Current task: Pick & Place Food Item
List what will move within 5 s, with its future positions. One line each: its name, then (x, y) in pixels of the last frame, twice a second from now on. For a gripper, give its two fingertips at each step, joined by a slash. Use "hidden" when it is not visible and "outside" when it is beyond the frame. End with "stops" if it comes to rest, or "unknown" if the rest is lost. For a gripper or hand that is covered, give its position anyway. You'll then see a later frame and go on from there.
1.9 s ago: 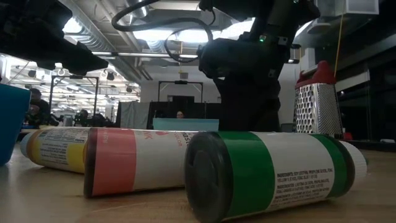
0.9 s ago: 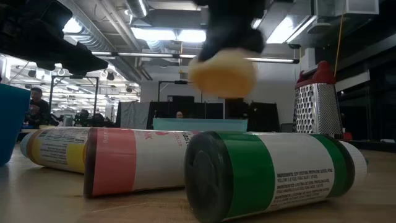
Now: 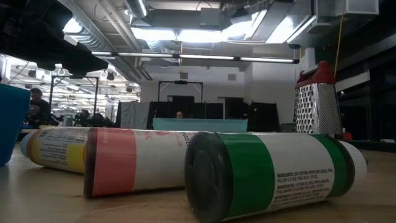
robot's left gripper: (108, 65)/(93, 58) (108, 65)/(93, 58) (108, 65)/(93, 58) (107, 69)/(92, 63) (107, 69)/(93, 63) (109, 61)/(95, 53) (120, 70)/(120, 61) (118, 84)/(121, 77) (105, 103)/(114, 98) (106, 102)/(113, 101) (113, 89)/(119, 91)
robot's right gripper: outside outside outside outside outside outside outside (229, 9)/(242, 7) (236, 19)/(247, 14) (236, 25)/(248, 19) (221, 39)/(232, 33)

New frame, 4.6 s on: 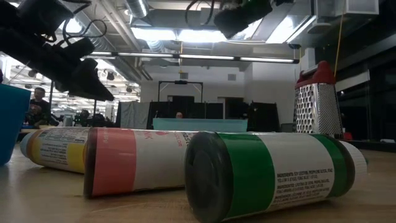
robot's left gripper: (107, 99)/(114, 99) (116, 90)/(121, 92) (116, 95)/(121, 96) (117, 104)/(124, 98) (139, 116)/(148, 110) (138, 132)/(153, 127) (133, 151)/(149, 149) (135, 150)/(141, 149) (126, 106)/(126, 106) (89, 127)/(98, 123) (73, 142)/(83, 137)
robot's right gripper: (237, 29)/(248, 22) (212, 39)/(224, 32) outside (138, 17)/(150, 20) (158, 40)/(168, 37) (154, 43)/(163, 39) (145, 33)/(153, 31) (148, 23)/(154, 22) (143, 18)/(149, 17) (138, 16)/(144, 17) (135, 18)/(141, 19)

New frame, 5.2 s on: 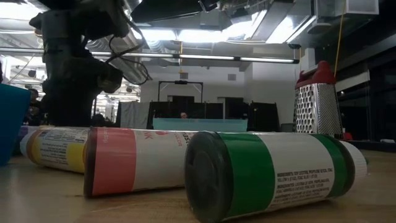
purple food coloring bottle: (46, 141) (46, 141) (49, 141) (55, 102) (20, 55) hidden hidden hidden hidden hidden hidden
yellow food coloring bottle: (64, 149) (64, 149) (64, 149) (64, 149) (64, 149) (64, 149) (71, 150) (79, 152) (84, 152) stops
blue plastic bin: (10, 123) (10, 123) (10, 123) (10, 123) (10, 123) (10, 123) (17, 123) (25, 124) (30, 124) stops
robot's left gripper: (76, 144)/(85, 140) (78, 153)/(86, 152) (70, 156)/(74, 156) (92, 113)/(97, 109) (59, 68)/(65, 55) outside outside outside/(5, 122) (3, 89)/(26, 42) (20, 40)/(38, 8) (22, 67)/(39, 64)

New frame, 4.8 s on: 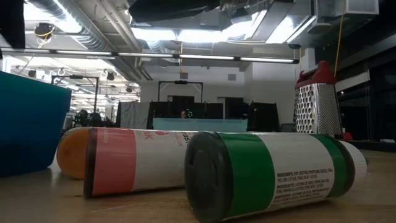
black food coloring bottle: hidden hidden hidden hidden hidden hidden hidden hidden (247, 134) (210, 82) (177, 28)
robot's left gripper: outside/(16, 51) (73, 66)/(86, 62) (102, 80)/(113, 76) (123, 104)/(131, 97) (142, 95)/(148, 86) (142, 95)/(149, 86) (142, 95)/(149, 86) (142, 96)/(149, 86) (141, 95)/(148, 85) (146, 69)/(152, 55) (151, 12)/outside
robot's right gripper: (132, 14)/(136, 18) (136, 19)/(142, 19) (182, 49)/(188, 48) (259, 118)/(261, 117) (286, 140)/(286, 140) (260, 89)/(263, 95) (287, 131)/(291, 133) (286, 133)/(290, 137) (276, 147)/(280, 149) (214, 101)/(219, 106) (179, 37)/(185, 47)

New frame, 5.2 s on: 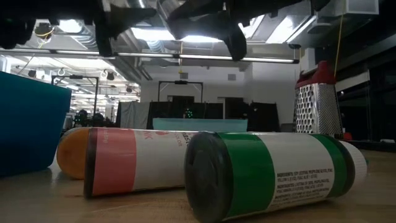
black food coloring bottle: (172, 15) (172, 10) (170, 7) (169, 6) (122, 7) hidden hidden hidden hidden hidden hidden
robot's left gripper: (156, 11)/outside (169, 6)/outside outside outside (145, 9)/outside outside outside outside outside outside (3, 68)/(27, 30)
robot's right gripper: (173, 18)/(178, 29) (171, 11)/(176, 23) (169, 2)/(172, 16) outside/(173, 16) outside outside outside outside outside outside outside

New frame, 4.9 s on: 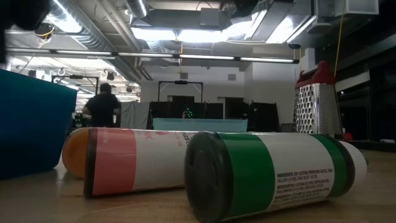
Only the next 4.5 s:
robot's left gripper: outside (58, 24)/outside (0, 66)/(25, 59) outside/(9, 75) outside outside/(6, 122) outside outside/(10, 146) outside/(17, 141) outside/(11, 146)

